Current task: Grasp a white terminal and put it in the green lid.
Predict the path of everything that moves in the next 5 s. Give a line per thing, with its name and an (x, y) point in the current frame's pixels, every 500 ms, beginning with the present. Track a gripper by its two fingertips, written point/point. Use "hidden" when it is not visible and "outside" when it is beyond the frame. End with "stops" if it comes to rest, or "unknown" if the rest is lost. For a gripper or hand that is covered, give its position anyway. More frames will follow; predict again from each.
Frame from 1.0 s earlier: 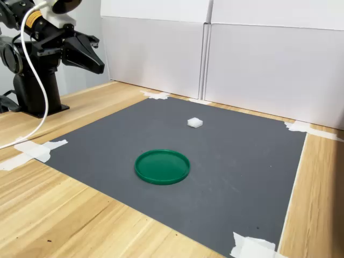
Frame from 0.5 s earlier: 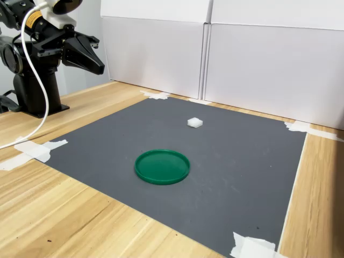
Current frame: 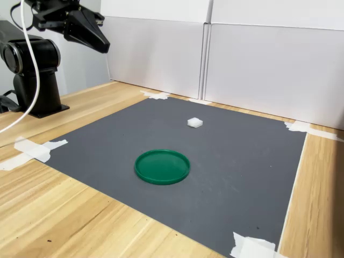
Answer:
white terminal: (195, 123) (195, 123) (195, 123) (195, 123) (195, 123) (195, 123) (195, 123) (195, 123) (194, 122) (194, 122) (186, 109)
black robot gripper: (106, 49)/(109, 47) (137, 51)/(137, 50) (167, 53)/(166, 52) (191, 58)/(181, 57) (202, 71)/(184, 69) (206, 89)/(186, 85) (207, 108)/(188, 102) (206, 121)/(187, 113) (202, 124)/(188, 117) (198, 124)/(188, 119) (189, 111)/(182, 107)

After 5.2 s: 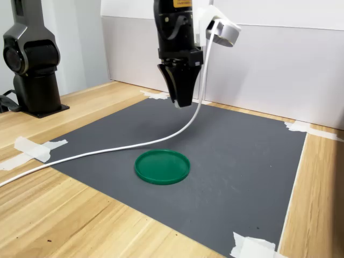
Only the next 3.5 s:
white terminal: (183, 103) (154, 113) (157, 134) (165, 155) (162, 157) stops
black robot gripper: (185, 105)/(178, 101) (154, 118)/(153, 112) (157, 138)/(156, 131) (165, 160)/(164, 152) (171, 149)/(167, 139) (161, 110)/(157, 101) (135, 62)/(134, 57) (109, 14)/(111, 13)

